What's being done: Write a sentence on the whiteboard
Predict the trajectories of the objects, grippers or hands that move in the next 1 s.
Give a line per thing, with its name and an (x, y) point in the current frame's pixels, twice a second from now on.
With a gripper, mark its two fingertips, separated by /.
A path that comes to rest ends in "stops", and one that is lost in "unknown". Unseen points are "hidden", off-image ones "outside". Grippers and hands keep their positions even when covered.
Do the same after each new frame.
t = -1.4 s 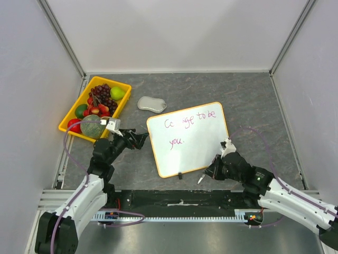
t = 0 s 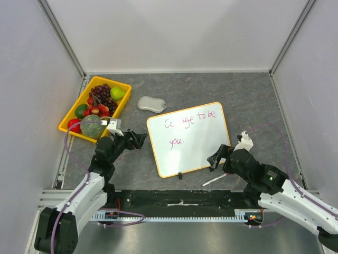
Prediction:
robot's left gripper: (133, 132)/(146, 133) (122, 130)/(136, 127) (113, 128)/(129, 122)
robot's right gripper: (209, 159)/(224, 163) (202, 136)/(221, 135) (204, 119)/(224, 117)

